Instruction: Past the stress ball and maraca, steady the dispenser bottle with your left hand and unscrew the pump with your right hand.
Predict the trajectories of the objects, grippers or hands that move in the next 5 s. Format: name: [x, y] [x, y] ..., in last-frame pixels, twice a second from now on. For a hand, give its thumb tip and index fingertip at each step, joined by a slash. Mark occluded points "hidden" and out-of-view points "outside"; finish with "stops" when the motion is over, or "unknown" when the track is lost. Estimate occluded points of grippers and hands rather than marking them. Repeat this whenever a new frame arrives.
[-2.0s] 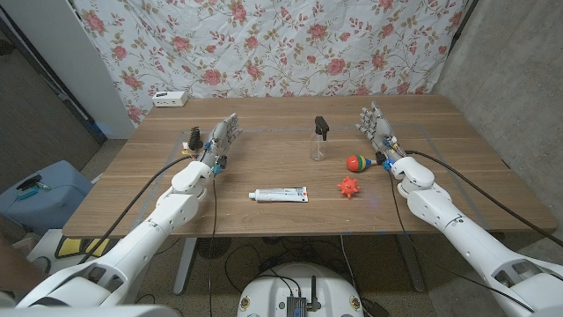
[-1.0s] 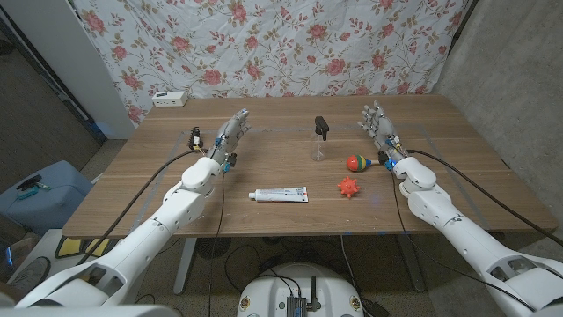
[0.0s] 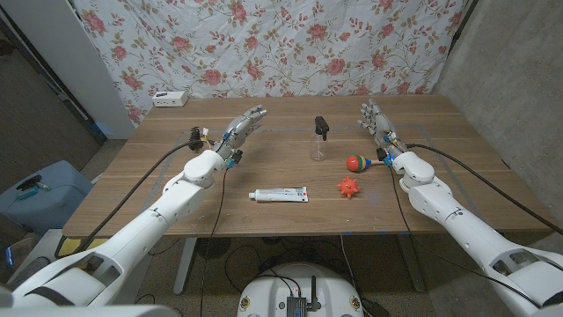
left robot hand: [266, 112]/[260, 106] [276, 119]/[270, 109] [283, 126]/[277, 113] [288, 133]/[281, 115] [292, 137]/[287, 118] [299, 141]/[295, 122] [307, 144]/[304, 124] [311, 144]/[309, 125] [314, 145]/[314, 128] [318, 145]/[318, 130] [321, 147]/[320, 131]

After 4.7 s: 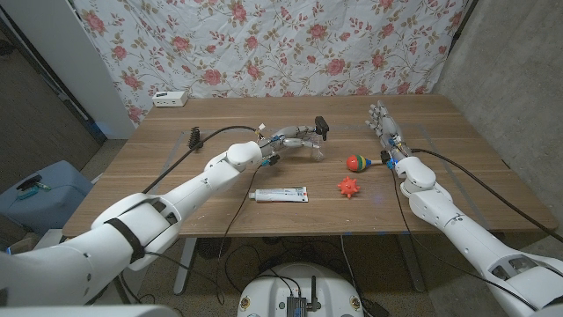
clear spray bottle with black trigger pump: [319, 138] [319, 138] [320, 138] [321, 137] [321, 136] [319, 133] [318, 131] [316, 129] [314, 129] [311, 129] [309, 129]
right robot hand: [379, 101]/[371, 107] [381, 102]/[373, 107] [382, 102]/[375, 107] [383, 103]/[376, 109] [382, 103]/[374, 108] [377, 101]/[370, 106] [372, 98]/[366, 104] [364, 97]/[360, 101] [352, 97]/[351, 100] [341, 98]/[342, 98] [331, 99]/[335, 97]

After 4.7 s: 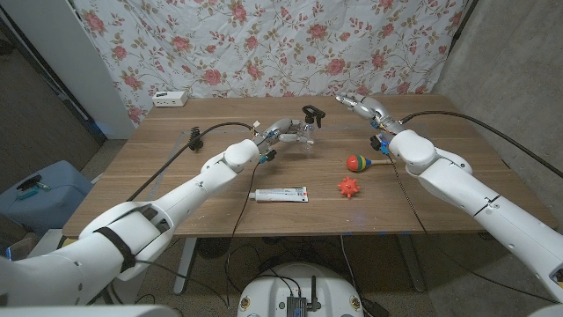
right robot hand: [336, 98]/[339, 97] [328, 101]/[333, 97] [320, 104]/[327, 96] [314, 107]/[323, 98] [312, 112]/[321, 100] [312, 115]/[319, 103] [311, 117]/[317, 105] [313, 119]/[316, 107] [316, 121]/[316, 109] stops

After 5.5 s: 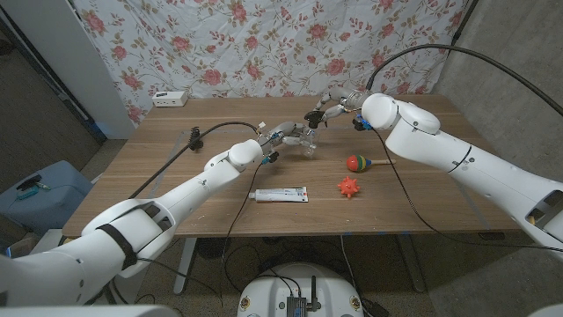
right robot hand: [322, 120]/[314, 110] [323, 118]/[314, 111] [323, 117]/[313, 112] [324, 115]/[312, 113] [325, 115]/[313, 112] [325, 113]/[313, 107] [320, 109]/[316, 100] [316, 106]/[318, 97] [314, 104]/[320, 96] [314, 104]/[323, 98] [313, 108]/[324, 101]

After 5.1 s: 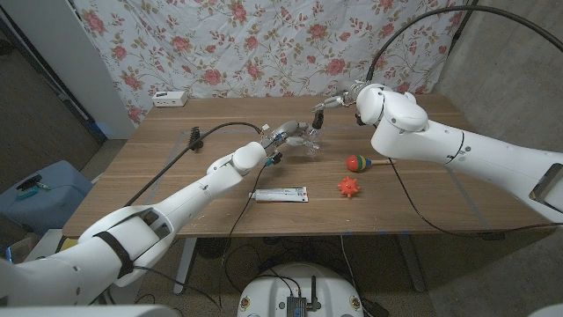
right robot hand: [313, 109]/[324, 102] [313, 113]/[324, 104] [313, 117]/[324, 106] [315, 120]/[324, 107] [319, 120]/[324, 107] [321, 120]/[322, 107] [322, 118]/[320, 109] [322, 117]/[319, 110] [323, 116]/[317, 110] stops

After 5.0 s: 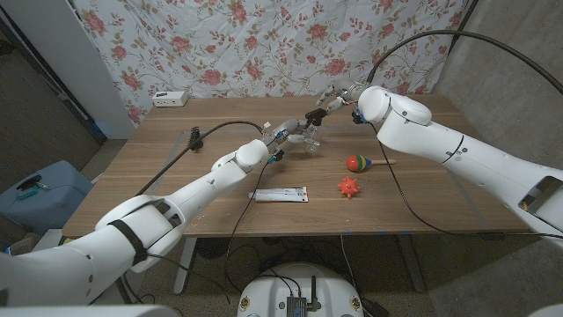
right robot hand: [325, 113]/[317, 105] [326, 109]/[325, 97] [324, 101]/[328, 94] [318, 97]/[330, 102] [316, 97]/[329, 106] [313, 98]/[327, 110] [310, 99]/[326, 113] [307, 103]/[325, 114] [308, 108]/[324, 115] [313, 116]/[321, 113] [316, 118]/[320, 110]

